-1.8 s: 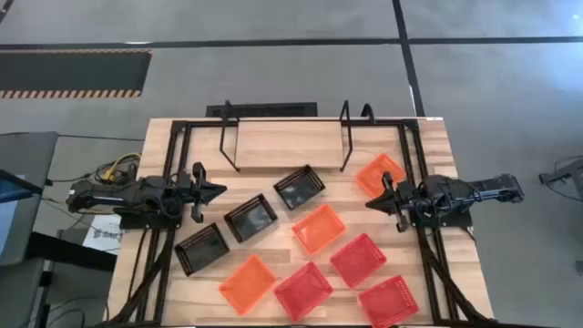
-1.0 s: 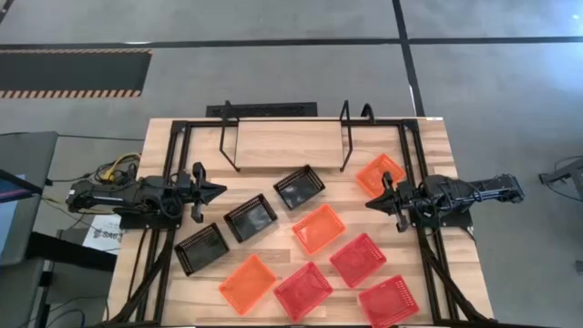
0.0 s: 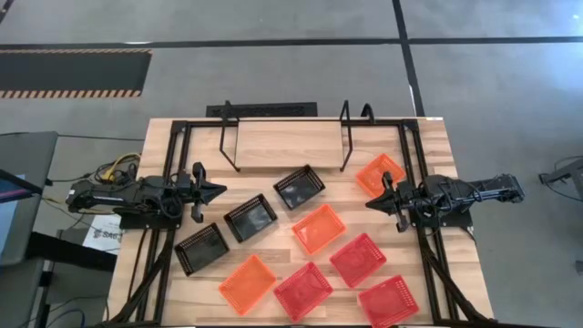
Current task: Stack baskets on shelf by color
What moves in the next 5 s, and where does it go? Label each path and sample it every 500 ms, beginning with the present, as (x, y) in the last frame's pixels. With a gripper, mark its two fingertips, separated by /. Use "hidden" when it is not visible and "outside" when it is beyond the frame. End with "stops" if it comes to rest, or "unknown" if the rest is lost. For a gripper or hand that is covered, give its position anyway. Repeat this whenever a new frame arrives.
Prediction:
robot's left gripper: (227, 188)/(227, 188) (226, 180)/(226, 180) (221, 168)/(221, 168) (219, 163)/(219, 163) (217, 161)/(218, 162) (216, 160)/(218, 163) (215, 159)/(218, 163) (216, 160)/(219, 164) stops
robot's right gripper: (366, 207)/(366, 205) (366, 207)/(366, 205) (377, 193)/(376, 191) (383, 171)/(383, 170) (379, 172)/(378, 170) (379, 165)/(378, 164) (391, 150)/(391, 147) (381, 154)/(384, 149) (386, 166)/(392, 163) (380, 171)/(386, 167) (397, 186)/(407, 186)

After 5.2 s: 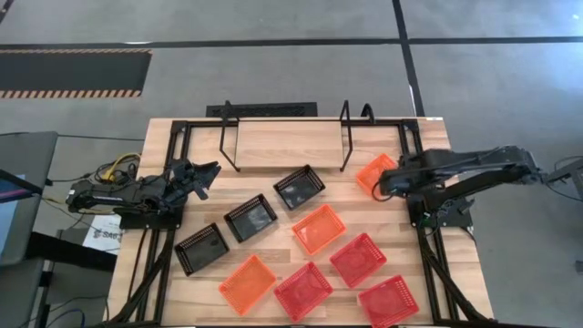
robot's right gripper: (399, 190)/(410, 190) (391, 189)/(402, 191) (379, 184)/(389, 187) (378, 197)/(385, 192) (388, 200)/(392, 193) (384, 201)/(395, 196) (378, 203)/(384, 193) (387, 202)/(388, 192) (385, 202)/(385, 192) (380, 199)/(381, 190) (374, 204)/(374, 195)

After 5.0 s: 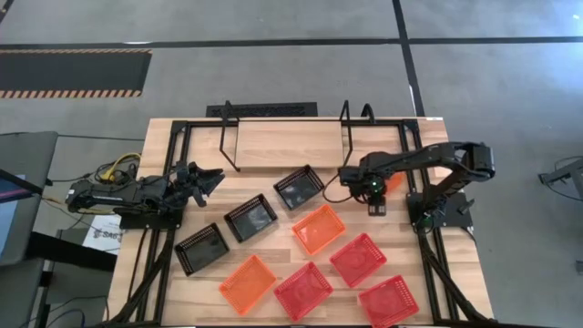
orange plastic basket: (380, 176) (370, 173) (375, 174) (370, 174) (370, 174) (369, 175) (368, 176) (369, 177) (375, 183) (322, 144) (294, 109)
robot's right gripper: (374, 204)/(374, 195) (361, 192)/(363, 184) (371, 192)/(380, 188) (361, 193)/(365, 185) (375, 195)/(375, 187) (369, 198)/(368, 190) (367, 198)/(366, 190) (373, 203)/(372, 195) (368, 197)/(368, 196) (315, 159)/(315, 158) (282, 98)/(283, 98)

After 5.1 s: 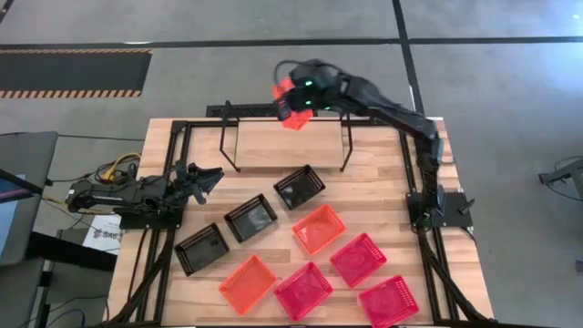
orange plastic basket: (292, 104) (312, 130) (321, 133) (321, 137) (321, 139) (320, 140) (319, 142) (318, 143) (320, 141) stops
robot's left gripper: (222, 169)/(224, 173) (222, 169)/(224, 173) (222, 169)/(224, 173) (222, 169)/(224, 173) (222, 169)/(224, 173) (223, 171)/(224, 175) (223, 171)/(224, 175) (223, 171)/(224, 175) (223, 171)/(224, 175) (224, 173)/(225, 177) (227, 186)/(227, 186)
robot's right gripper: (282, 99)/(282, 99) (299, 123)/(299, 123) (307, 125)/(307, 125) (308, 130)/(308, 130) (307, 130)/(309, 130) (306, 129)/(308, 128) (306, 148)/(306, 148) (295, 153)/(295, 153) (298, 135)/(299, 135) (289, 134)/(289, 134) (303, 144)/(303, 144)

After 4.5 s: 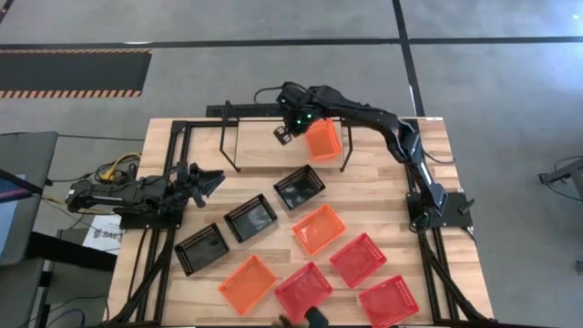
black plastic basket: (251, 218) (251, 218) (251, 218) (251, 218) (251, 218) (251, 218) (253, 215) (268, 187) (286, 140) (287, 129) (286, 136)
robot's left gripper: (224, 173)/(225, 177) (227, 186)/(227, 186) (244, 199)/(244, 199) (251, 199)/(255, 209) (251, 195)/(258, 205) (246, 198)/(253, 208) (246, 206)/(247, 208) (260, 172)/(260, 172) (269, 131)/(269, 131) (272, 135)/(272, 135) (275, 142)/(275, 142)
robot's right gripper: (289, 134)/(289, 134) (303, 144)/(303, 144) (338, 126)/(338, 126) (357, 128)/(357, 128) (362, 141)/(362, 141) stops

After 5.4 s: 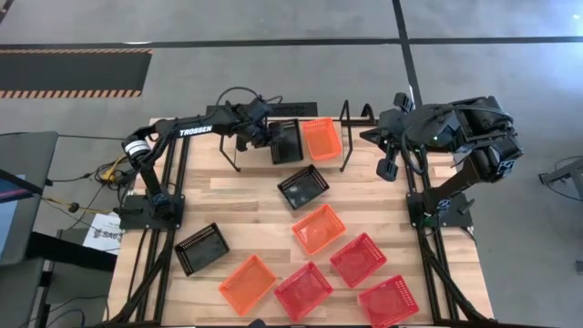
robot's left gripper: (274, 144)/(274, 144) (273, 144)/(273, 144) (275, 139)/(278, 138) (277, 132)/(281, 132) (269, 136)/(273, 136) (264, 137)/(264, 137) (264, 138)/(264, 138) (265, 135)/(265, 135) (267, 137)/(267, 137) (272, 143)/(272, 143) (272, 131)/(272, 131)

